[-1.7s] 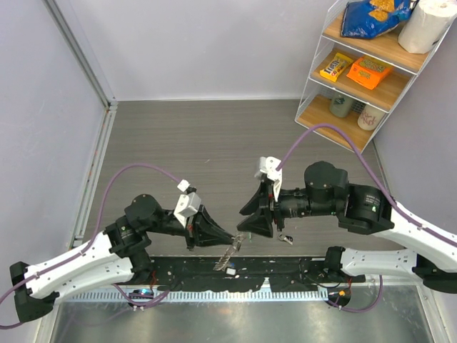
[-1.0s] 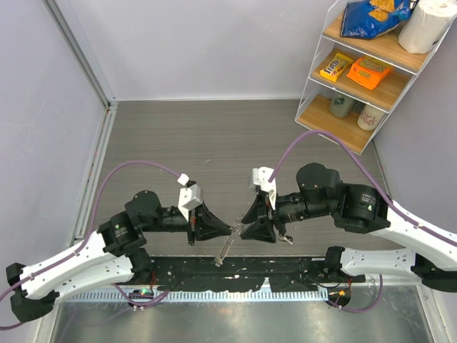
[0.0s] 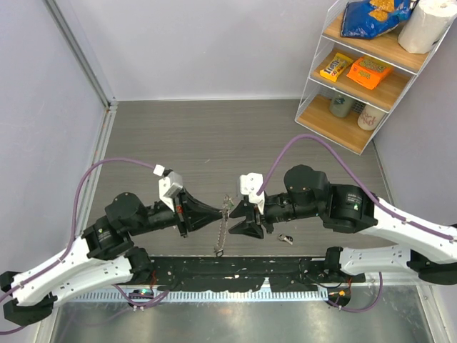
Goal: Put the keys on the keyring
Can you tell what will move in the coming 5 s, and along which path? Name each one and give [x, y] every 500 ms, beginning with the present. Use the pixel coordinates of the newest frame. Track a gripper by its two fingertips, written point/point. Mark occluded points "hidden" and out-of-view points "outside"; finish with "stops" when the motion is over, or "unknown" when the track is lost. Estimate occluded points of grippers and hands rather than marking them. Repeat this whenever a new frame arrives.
large metal keyring with small rings: [224, 225] [224, 228] [224, 231] [223, 235] [220, 239] [220, 242] [222, 242] [222, 242] [222, 243] stops
robot's left gripper: [222, 213]/[222, 213] [223, 219]/[223, 219] [223, 220]/[223, 220] [221, 224]/[221, 224] [217, 228]/[217, 228] [218, 229]/[218, 229] [221, 228]/[221, 228] [220, 228]/[220, 228] [220, 228]/[220, 228] [219, 228]/[219, 228] [217, 231]/[217, 231]
robot's right gripper: [230, 230]/[229, 216] [226, 227]/[225, 211] [224, 230]/[223, 215] [222, 231]/[221, 217] [221, 230]/[220, 219] [224, 231]/[223, 219] [230, 234]/[228, 219] [232, 232]/[229, 215] [224, 236]/[221, 221] [222, 236]/[219, 225] [218, 232]/[218, 231]

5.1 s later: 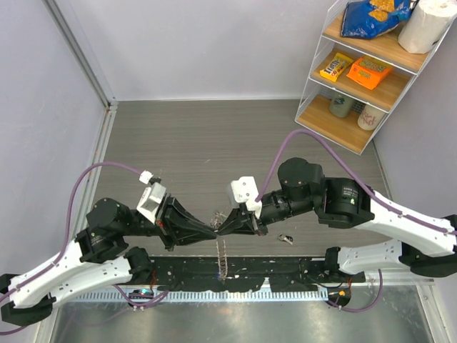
large metal keyring with small rings: [221, 245] [219, 243] [219, 237] [216, 228] [214, 221] [213, 221] [212, 222] [211, 222] [211, 223] [211, 222] [219, 222]
robot's left gripper: [217, 231]/[217, 231] [216, 227]/[216, 229] [212, 211]/[211, 228] [210, 210]/[208, 229] [208, 209]/[206, 228] [206, 208]/[204, 224] [205, 210]/[204, 220] [205, 211]/[204, 216] [204, 211]/[204, 215] [204, 212]/[204, 212] [209, 213]/[209, 213]
robot's right gripper: [218, 233]/[218, 232] [218, 230]/[218, 229] [221, 228]/[221, 227] [216, 219]/[216, 218] [215, 211]/[215, 210] [214, 207]/[214, 207] [210, 208]/[210, 207] [208, 209]/[208, 208] [207, 210]/[207, 209] [206, 210]/[206, 210] [211, 214]/[211, 213]

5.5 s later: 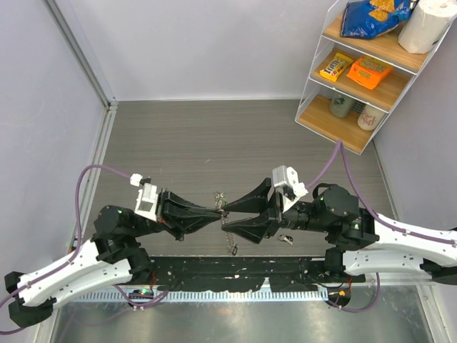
large metal keyring with small rings: [226, 222] [224, 225] [221, 228] [220, 230] [219, 231] stops
key with black tag: [286, 239] [286, 239] [286, 239] hidden hidden hidden hidden hidden [265, 225] [246, 218] [238, 228]
robot's left gripper: [221, 214]/[221, 214] [224, 219]/[224, 219] [217, 219]/[217, 219] [216, 221]/[216, 221] stops
robot's right gripper: [222, 225]/[223, 207] [244, 200]/[253, 187] [267, 216]/[279, 211] [269, 236]/[281, 235] [272, 240]/[282, 242] [274, 238]/[282, 240] [276, 236]/[281, 238] [279, 237]/[281, 238] [275, 231]/[276, 231] [250, 214]/[250, 213] [239, 223]/[239, 222]

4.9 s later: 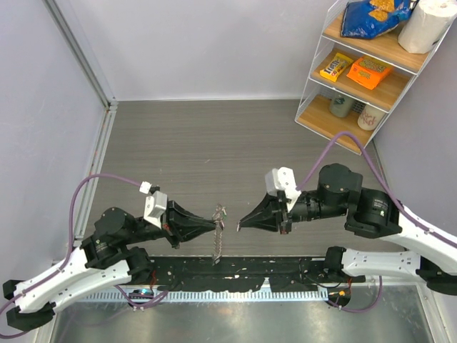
large metal keyring with small rings: [218, 234] [217, 241] [216, 243] [214, 244] [211, 240] [209, 234] [207, 236] [207, 234] [205, 234] [204, 237] [204, 238]
key with black tag: [239, 227] [231, 238] [224, 242] [220, 243] [220, 239] [215, 238] [212, 233] [209, 233] [207, 233] [208, 230] [210, 231]
robot's left gripper: [215, 224]/[215, 224] [214, 232]/[214, 232] [213, 236]/[213, 236] [211, 237]/[211, 237] [210, 233]/[210, 233] [207, 226]/[207, 226] [204, 226]/[204, 226] [202, 226]/[202, 226] [201, 226]/[201, 226] [199, 230]/[199, 230] [198, 230]/[198, 230]
robot's right gripper: [239, 223]/[239, 222] [231, 233]/[231, 233] [224, 242]/[224, 241] [218, 235]/[217, 235] [215, 233]/[215, 233] [215, 231]/[215, 230] [212, 226]/[212, 226] [209, 226]/[209, 225] [207, 223]/[207, 223] [207, 221]/[207, 221] [213, 224]/[213, 223]

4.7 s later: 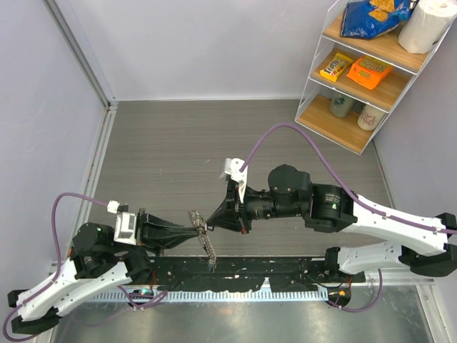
large metal keyring with small rings: [204, 239] [204, 238] [205, 234] [203, 235] [201, 236] [199, 239] [199, 238] [199, 242] [203, 243] [208, 242] [214, 242]
key with black tag: [209, 228] [211, 234] [210, 234] [207, 233] [205, 232] [206, 232] [206, 234] [213, 235] [226, 230] [242, 224] [253, 229]
robot's left gripper: [198, 231]/[198, 231] [199, 229]/[199, 229] [200, 226]/[200, 226] [200, 226]/[200, 226] [197, 228]/[197, 228] [193, 232]/[193, 232] [193, 233]/[193, 233] [194, 235]/[194, 235] [198, 236]/[198, 236] [205, 234]/[205, 234] [211, 228]/[211, 228]
robot's right gripper: [207, 222]/[208, 222] [213, 228]/[213, 227] [207, 230]/[207, 229] [206, 225]/[206, 224] [205, 224]/[205, 223] [205, 224]/[205, 224] [205, 227]/[205, 226] [212, 231]/[212, 230] [225, 221]/[225, 220] [250, 220]/[251, 220] [253, 221]/[262, 216]

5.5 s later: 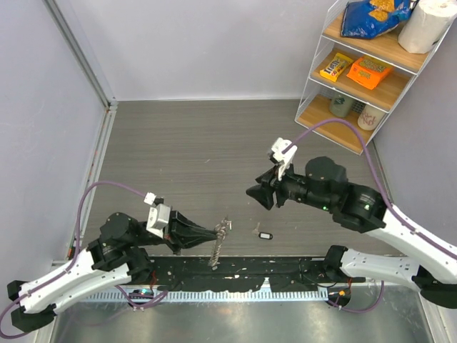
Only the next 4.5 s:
large metal keyring with small rings: [220, 242] [217, 258] [215, 267] [213, 269] [212, 270] [211, 271] [213, 267] [212, 258] [209, 252] [210, 250]
robot's left gripper: [217, 235]/[217, 235] [215, 251]/[215, 251] [212, 260]/[212, 260] [211, 261]/[211, 261] [210, 261]/[210, 261] [210, 262]/[210, 262] [213, 247]/[210, 257] [208, 226]/[209, 239] [211, 232]/[210, 243] [211, 238]/[211, 240]
robot's right gripper: [247, 191]/[256, 179] [240, 232]/[236, 214] [226, 248]/[220, 233] [222, 257]/[215, 243] [217, 258]/[211, 248] [214, 254]/[213, 253] [218, 249]/[218, 248] [216, 243]/[216, 242] [210, 237]/[210, 236] [209, 236]/[209, 235]

